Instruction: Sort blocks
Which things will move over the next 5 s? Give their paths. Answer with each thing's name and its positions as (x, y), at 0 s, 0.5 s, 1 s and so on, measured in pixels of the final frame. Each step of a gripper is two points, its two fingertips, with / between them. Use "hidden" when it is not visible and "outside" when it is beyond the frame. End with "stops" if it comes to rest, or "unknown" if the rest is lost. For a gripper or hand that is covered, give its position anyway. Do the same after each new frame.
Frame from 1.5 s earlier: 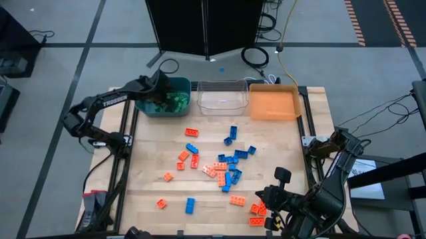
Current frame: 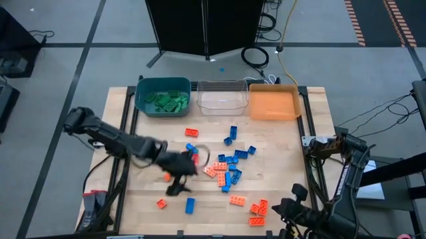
robot's left gripper: (197, 176)/(192, 192) (192, 186)/(184, 202) (189, 188)/(199, 196) (183, 190)/(193, 201) (195, 197)/(184, 210) (195, 201)/(181, 205) (199, 204)/(185, 206) (196, 204)/(185, 206) (193, 204)/(187, 204) (198, 194)/(193, 197) (215, 161)/(214, 167)

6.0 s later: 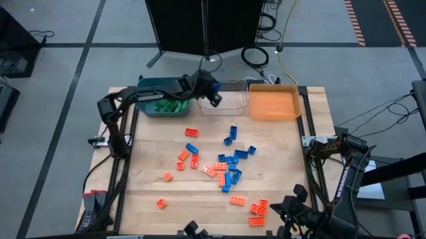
long blue brick: (216, 86) (216, 93) (216, 100) (216, 105) stops
long blue brick: (192, 148) (192, 148) (192, 148) (192, 148) hidden hidden hidden hidden hidden (210, 94) (206, 98)
robot's left gripper: (213, 88)/(217, 91) (210, 92)/(217, 98) (218, 106)/(217, 118) (197, 137)/(193, 148) (196, 143)/(191, 153) (196, 144)/(191, 153) (194, 147)/(192, 151) (207, 119)/(207, 123) (205, 73)/(208, 76) (208, 94)/(209, 97) (207, 89)/(212, 99)

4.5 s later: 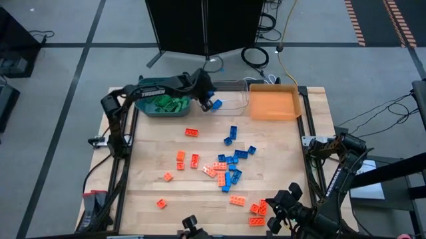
long blue brick: (210, 94) (206, 98) hidden (204, 100) stops
robot's left gripper: (208, 94)/(209, 97) (207, 89)/(212, 99) (234, 119)/(230, 132) (238, 145)/(232, 157) (242, 157)/(235, 167) (237, 153)/(233, 161) (238, 146)/(237, 153) (234, 155)/(232, 165) (230, 152)/(229, 162) (231, 157)/(230, 165) (232, 157)/(232, 160)
robot's right gripper: (266, 200)/(266, 200) (266, 200)/(266, 200) (266, 199)/(266, 199) (266, 200)/(266, 200) (265, 203)/(265, 203) (264, 205)/(264, 205) (263, 206)/(263, 206) stops

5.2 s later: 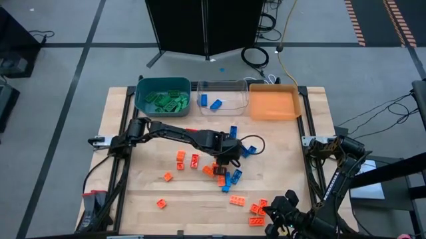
small blue brick: hidden hidden (218, 82) (220, 95) (230, 111) stops
small blue brick: hidden (237, 153) (237, 153) (237, 153) (237, 153) (237, 153) hidden hidden hidden (242, 133) (225, 84)
robot's left gripper: (229, 156)/(228, 159) (234, 115)/(234, 118) (215, 84)/(216, 86) (215, 92)/(217, 97) (226, 112)/(227, 119) (240, 137)/(239, 147) (239, 141)/(242, 150) (236, 148)/(239, 156) (235, 152)/(236, 156) (239, 129)/(240, 133) (223, 82)/(225, 85)

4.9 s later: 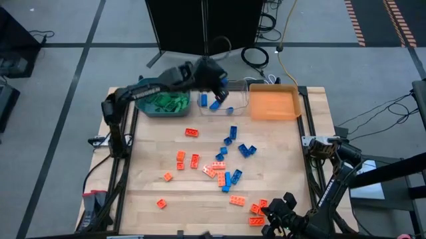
small blue brick: (224, 82) (226, 94) (224, 96) (221, 106) (220, 108) hidden (220, 108) stops
robot's left gripper: (224, 83)/(226, 86) (224, 94)/(225, 96) (223, 98)/(225, 100) (223, 97)/(227, 104) (224, 89)/(229, 98) (231, 125)/(227, 137) (250, 142)/(246, 153) (248, 146)/(244, 156) (245, 149)/(241, 158) (242, 152)/(241, 155) (247, 133)/(247, 137)
robot's right gripper: (261, 209)/(261, 209) (261, 209)/(261, 209) (261, 209)/(261, 209) (257, 211)/(257, 211) (280, 151)/(280, 151) (294, 129)/(294, 128) (289, 147)/(289, 147) (290, 151)/(290, 151) stops

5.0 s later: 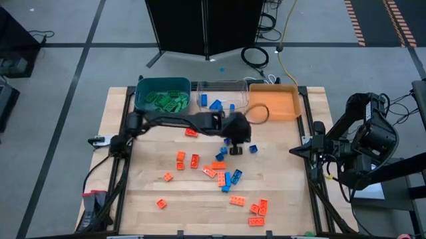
long blue brick: hidden (232, 81) hidden (228, 108) stops
robot's left gripper: (247, 133)/(247, 137) (230, 86)/(232, 88) (224, 96)/(228, 102) (240, 99)/(244, 110) (258, 123)/(262, 136) (259, 137)/(263, 149) (255, 142)/(259, 154) (249, 145)/(253, 156) (251, 151)/(253, 155) (253, 113)/(256, 119) (222, 93)/(226, 96)

